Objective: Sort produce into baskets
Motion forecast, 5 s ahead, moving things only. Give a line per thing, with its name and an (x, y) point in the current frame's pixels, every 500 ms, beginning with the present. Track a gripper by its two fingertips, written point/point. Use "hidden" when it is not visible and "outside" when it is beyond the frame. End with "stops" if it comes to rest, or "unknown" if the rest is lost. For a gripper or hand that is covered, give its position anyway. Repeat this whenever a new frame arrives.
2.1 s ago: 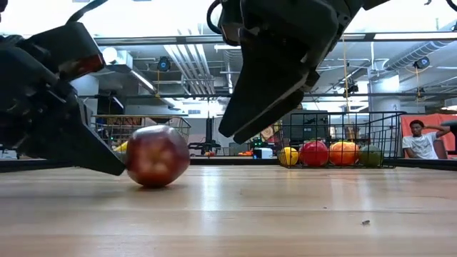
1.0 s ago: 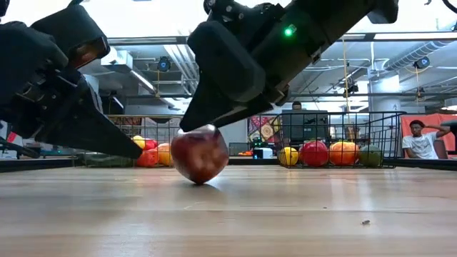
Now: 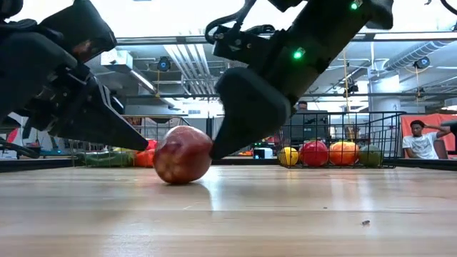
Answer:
dark red apple: (183, 155) (188, 155) (204, 154) (205, 154) (205, 154) (202, 154) (198, 153) (216, 118) (253, 100) (295, 108) (330, 115)
robot's left gripper: (145, 146)/(145, 146) (147, 164)/(147, 164) (174, 160)/(174, 160) (176, 158)/(176, 158) (177, 157)/(177, 157) (178, 156)/(178, 156) (177, 158)/(177, 158) (168, 141)/(168, 141) (162, 120)/(162, 120) (164, 104)/(164, 104) (157, 20)/(157, 20)
robot's right gripper: (211, 155)/(231, 142) (241, 154)/(256, 140) (255, 147)/(267, 133) (216, 121)/(237, 121) (209, 122)/(231, 129) (187, 160)/(215, 157) (193, 168)/(214, 163) (208, 143)/(225, 141) (248, 64)/(263, 68) (305, 100)/(321, 97) (328, 118)/(344, 115)

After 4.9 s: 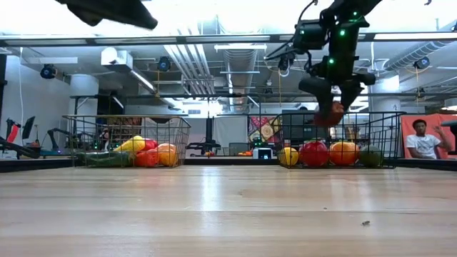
dark red apple: (329, 114) (331, 118) (332, 122) (334, 126) (335, 129) (339, 139) (349, 152) (353, 152) stops
robot's left gripper: (156, 28)/(156, 28) (160, 17)/(160, 17) outside outside outside outside outside outside outside outside outside
robot's right gripper: (325, 117)/(341, 114) (334, 125)/(351, 122) (333, 125)/(351, 124) (330, 127)/(347, 125) (334, 133)/(351, 131) (331, 132)/(349, 131) (330, 132)/(349, 131) (325, 116)/(343, 116) (303, 70)/(317, 79) (295, 64)/(308, 75) (294, 63)/(307, 75)

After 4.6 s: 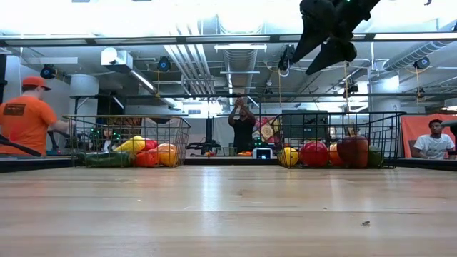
robot's left gripper: outside outside outside outside outside outside (116, 8)/(104, 11) outside/(160, 2) outside/(161, 1) outside outside
robot's right gripper: (294, 63)/(307, 74) (294, 63)/(307, 75) (294, 62)/(307, 75) (294, 63)/(307, 75) (294, 63)/(307, 75) (295, 60)/(306, 72) (284, 56)/(293, 75) outside/(223, 31) outside/(169, 20) outside/(147, 17) outside/(148, 13)

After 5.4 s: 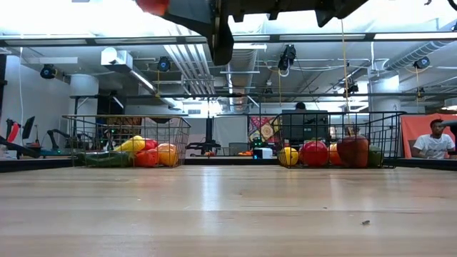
small red strawberry: (153, 2) (164, 25) (255, 70) (331, 111) (335, 120) (335, 123) (333, 128) (332, 132) (331, 135) (333, 147) (336, 161)
robot's right gripper: outside/(145, 3) (146, 0)/(150, 14) (221, 70)/(225, 73) (332, 109)/(336, 107) (327, 121)/(332, 119) (328, 123)/(332, 121) (327, 128)/(332, 126) (327, 134)/(331, 132) (324, 135)/(329, 133) (319, 134)/(331, 131) (274, 81)/(284, 82)

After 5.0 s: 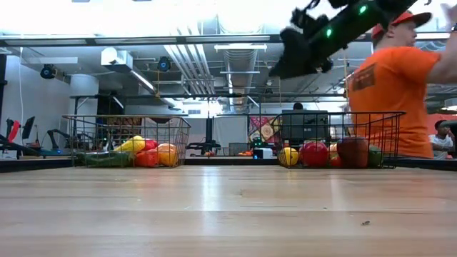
robot's left gripper: outside outside outside outside (136, 15)/(128, 5) (112, 26)/(104, 16) (122, 58)/(114, 49) (123, 75)/(117, 67) stops
robot's right gripper: (274, 81)/(284, 82) (259, 54)/(265, 58) (269, 43)/(271, 52) (298, 18)/(293, 31) (341, 20)/(332, 34) (361, 19)/(351, 33) (359, 44)/(351, 55) (358, 58)/(351, 68) (359, 63)/(351, 74) stops

